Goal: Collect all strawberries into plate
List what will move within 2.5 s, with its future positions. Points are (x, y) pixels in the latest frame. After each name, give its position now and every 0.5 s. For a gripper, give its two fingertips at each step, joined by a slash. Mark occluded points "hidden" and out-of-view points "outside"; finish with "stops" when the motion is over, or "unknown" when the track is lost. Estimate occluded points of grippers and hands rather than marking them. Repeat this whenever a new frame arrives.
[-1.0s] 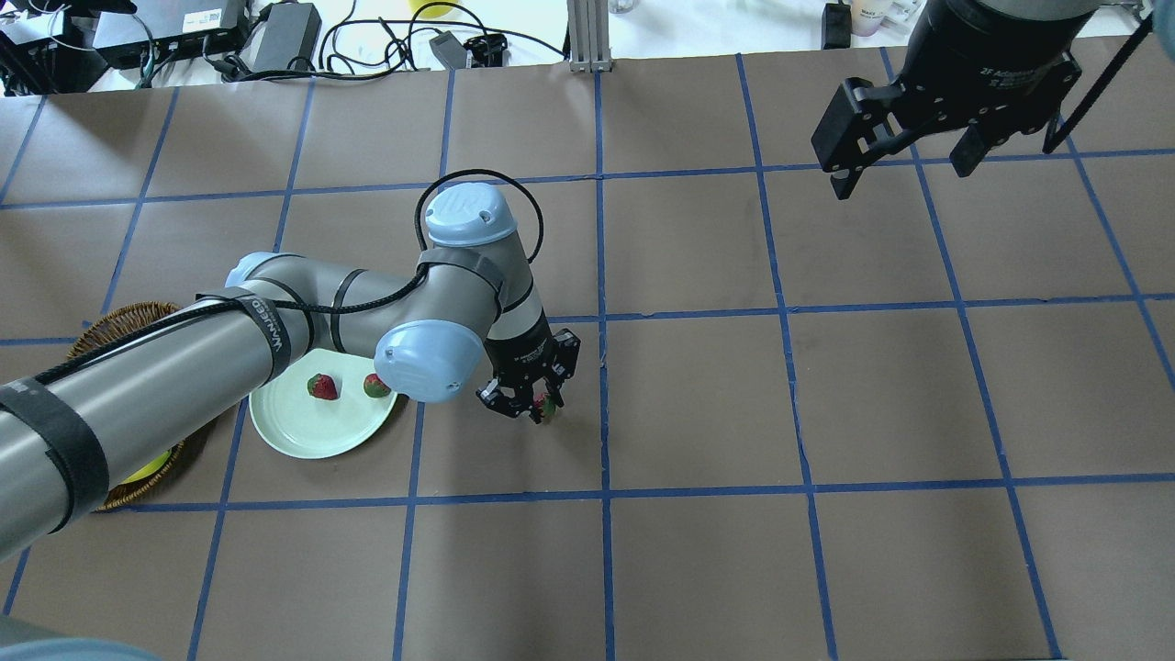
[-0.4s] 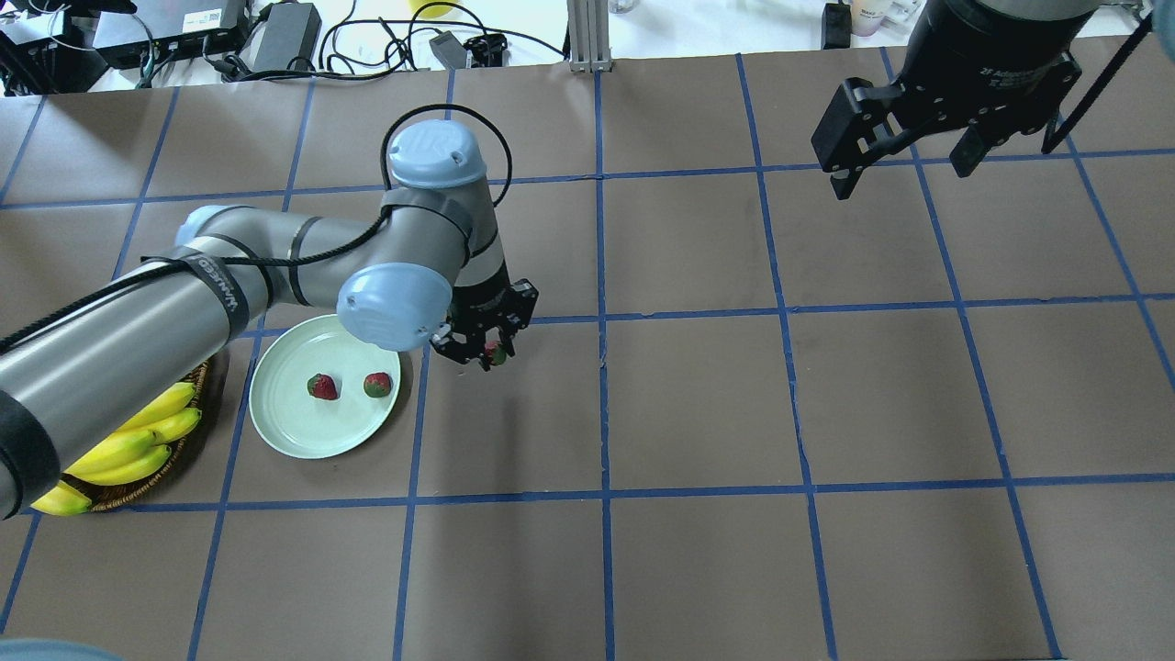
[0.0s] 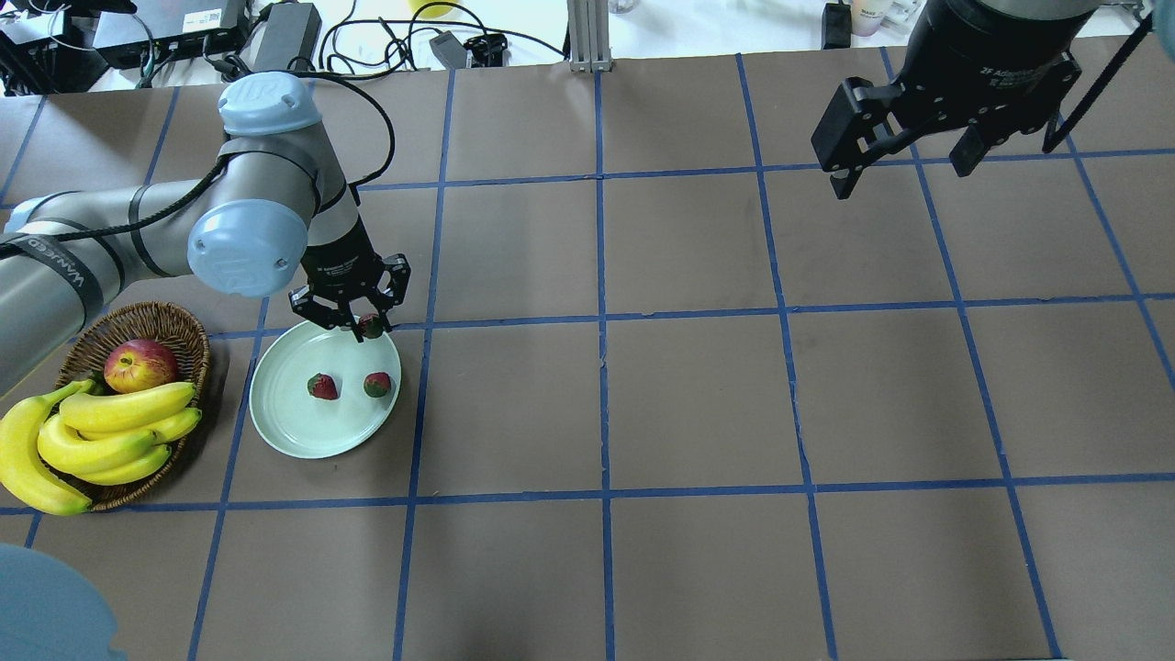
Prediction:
red strawberry: (369, 329) (344, 355) (356, 372) stops
robot's left gripper: (363, 339)/(386, 330) (329, 372)/(353, 364) (304, 347)/(352, 331) (278, 280)/(353, 255) (217, 249)/(308, 235) (196, 233)/(296, 225)

